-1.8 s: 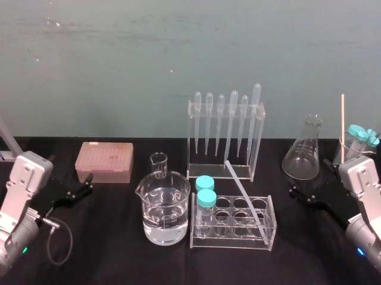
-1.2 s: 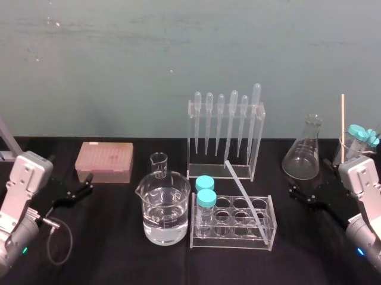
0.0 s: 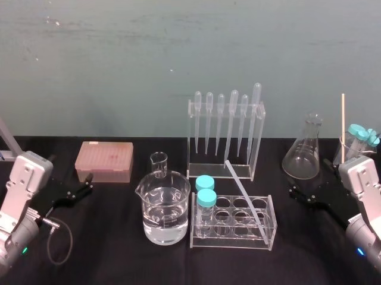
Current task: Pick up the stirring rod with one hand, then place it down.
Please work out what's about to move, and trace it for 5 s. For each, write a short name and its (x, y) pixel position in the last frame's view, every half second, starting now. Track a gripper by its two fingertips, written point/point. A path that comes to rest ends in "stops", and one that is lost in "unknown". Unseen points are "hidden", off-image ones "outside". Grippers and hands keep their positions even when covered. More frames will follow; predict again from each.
translucent white stirring rod: (247, 202) (247, 202) (247, 202) (247, 202) (247, 202) (247, 202) (247, 202) (247, 202) (248, 202) (249, 202) (252, 178)
robot's right gripper: (289, 178)/(322, 161) (289, 178)/(322, 161) (289, 178)/(322, 161) (288, 157)/(323, 139) (241, 170)/(270, 142) (222, 185)/(243, 163) (218, 188)/(238, 169) (219, 187)/(238, 168) (223, 182)/(234, 172) (230, 179)/(232, 177) (234, 168)/(236, 166)

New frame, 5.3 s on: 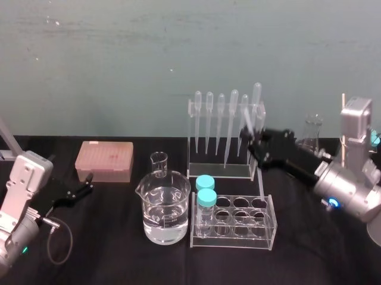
translucent white stirring rod: (256, 154) (268, 123) (271, 145) stops
robot's right gripper: (242, 125)/(244, 123) (260, 98)/(262, 96) (262, 120)/(265, 118) stops

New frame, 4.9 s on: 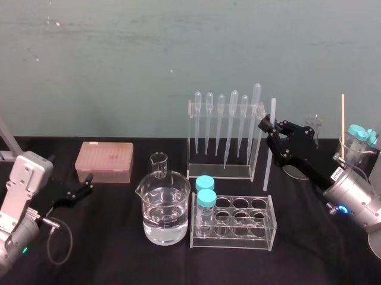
translucent white stirring rod: (270, 144) (268, 150) (260, 170) (252, 186) (249, 199) (249, 200) stops
robot's right gripper: (262, 119)/(264, 118) (258, 126)/(260, 124) (246, 148)/(248, 146) (237, 164)/(238, 161) (231, 177)/(233, 175) (232, 176)/(234, 174) (226, 180)/(235, 168) (222, 182)/(239, 160) (262, 129)/(290, 108) (278, 172)/(308, 161) (279, 172)/(309, 160)

